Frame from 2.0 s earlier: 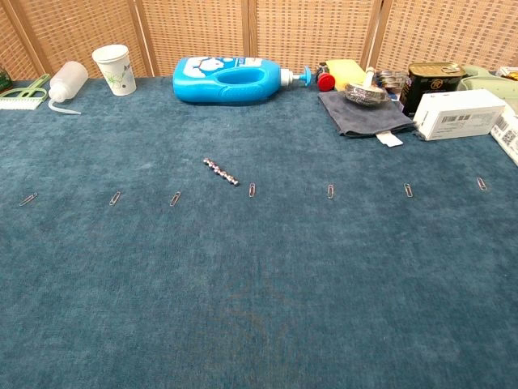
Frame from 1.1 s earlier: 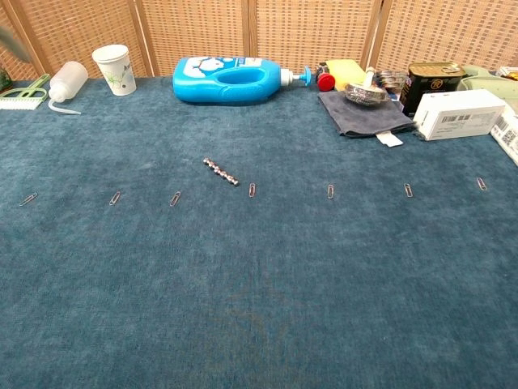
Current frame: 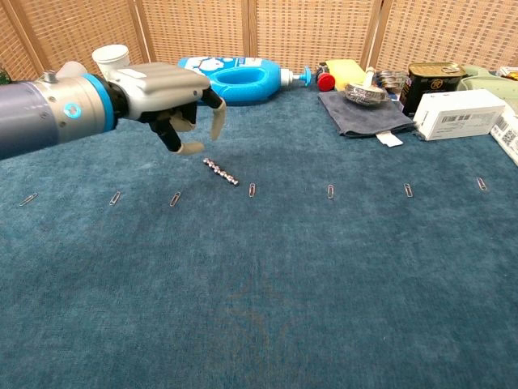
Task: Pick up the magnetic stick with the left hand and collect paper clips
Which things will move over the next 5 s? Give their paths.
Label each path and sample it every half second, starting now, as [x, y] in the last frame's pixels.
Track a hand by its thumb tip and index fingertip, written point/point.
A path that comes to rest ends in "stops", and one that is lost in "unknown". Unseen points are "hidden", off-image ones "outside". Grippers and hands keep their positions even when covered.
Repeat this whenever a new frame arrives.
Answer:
silver beaded magnetic stick: [220, 172] [220, 172] [220, 172] [220, 172] [220, 172] [220, 172] [219, 171] [213, 168] [206, 157] [188, 122] [102, 106]
left robot hand: [203, 147]/[214, 139] [219, 167]/[234, 156] [223, 173]/[235, 163] [228, 183]/[237, 173] [233, 184]/[241, 176] [232, 182]/[239, 176] [230, 183]/[236, 176] [224, 176]/[229, 170] [216, 158]/[222, 152] [179, 116]/[185, 108] [86, 96]/[91, 89]

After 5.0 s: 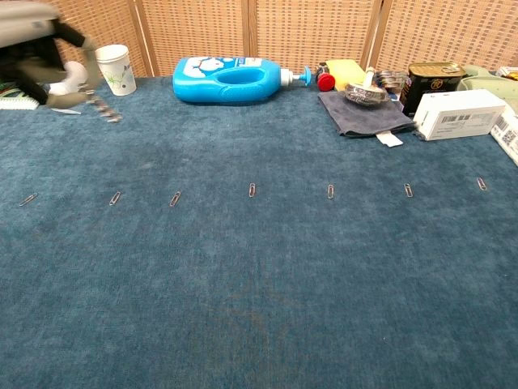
silver beaded magnetic stick: [102, 106] [28, 126] [3, 160] [7, 182] [50, 161] [132, 167] [169, 178] [174, 171] [213, 166] [240, 173] [239, 160]
metal paper clip: [28, 199] [28, 199] [29, 199] [33, 191] [76, 172] [154, 179] [185, 190] [191, 183] [227, 178] [252, 185] [254, 173]
metal paper clip: [175, 199] [175, 199] [175, 199] [175, 199] [175, 199] [175, 199] [174, 198] [178, 190] [214, 185] [238, 190] [240, 179]
metal paper clip: [252, 190] [252, 190] [252, 190] [252, 190] [252, 190] [252, 190] [252, 190] [252, 190] [252, 190] [252, 189] [243, 177]
left robot hand: [86, 96]/[91, 89] [14, 118]/[19, 108] [0, 151]/[0, 141] [0, 173]/[2, 165] [34, 154]/[42, 145] [118, 160]/[126, 152] [159, 173]/[167, 165] [165, 165]/[171, 158] [206, 160]/[212, 153] [236, 168]/[241, 160] [232, 153]/[237, 146]

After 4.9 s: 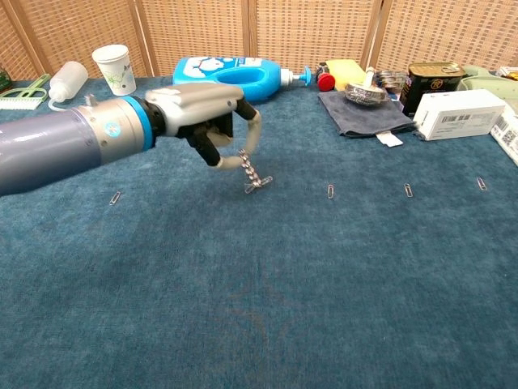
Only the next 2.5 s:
silver beaded magnetic stick: [250, 168] [197, 127] [176, 114] [178, 147] [179, 161] [180, 162]
metal paper clip: [265, 182] [210, 139] [191, 124] [193, 141] [194, 148] [194, 148]
metal paper clip: [250, 188] [200, 143] [182, 129] [183, 141] [183, 145] [184, 145]
metal paper clip: [253, 186] [202, 142] [183, 128] [185, 142] [186, 148] [187, 148]
left robot hand: [242, 161]/[248, 154] [190, 119]/[195, 113] [166, 101]/[173, 90] [161, 106]/[181, 74] [107, 107]/[133, 59] outside

